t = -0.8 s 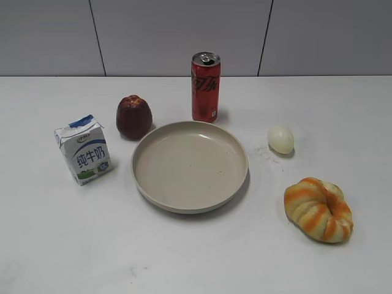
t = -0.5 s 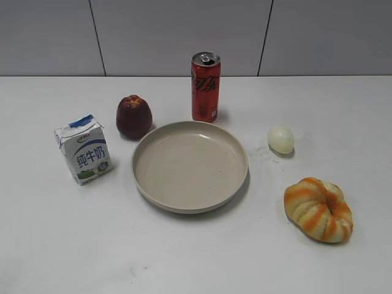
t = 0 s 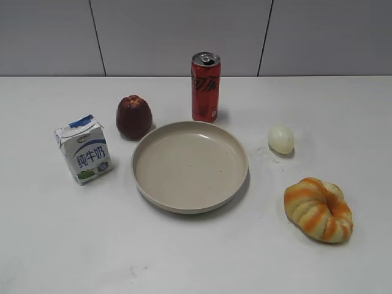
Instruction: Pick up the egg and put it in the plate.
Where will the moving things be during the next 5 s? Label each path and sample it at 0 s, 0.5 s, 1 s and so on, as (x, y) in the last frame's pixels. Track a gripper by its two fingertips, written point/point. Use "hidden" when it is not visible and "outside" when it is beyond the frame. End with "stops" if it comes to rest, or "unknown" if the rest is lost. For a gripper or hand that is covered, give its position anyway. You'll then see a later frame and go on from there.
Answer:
white egg: (281, 140) (281, 140) (281, 140) (281, 140) (282, 139) (267, 140) (233, 145) (198, 150) (197, 158) stops
robot's right gripper: outside outside (338, 57)/(378, 50) (273, 113)/(305, 108) (264, 140)/(291, 137) (267, 127)/(288, 124) (222, 111)/(244, 106) (179, 158)/(199, 149) (176, 163)/(202, 151) (232, 80)/(263, 69) outside

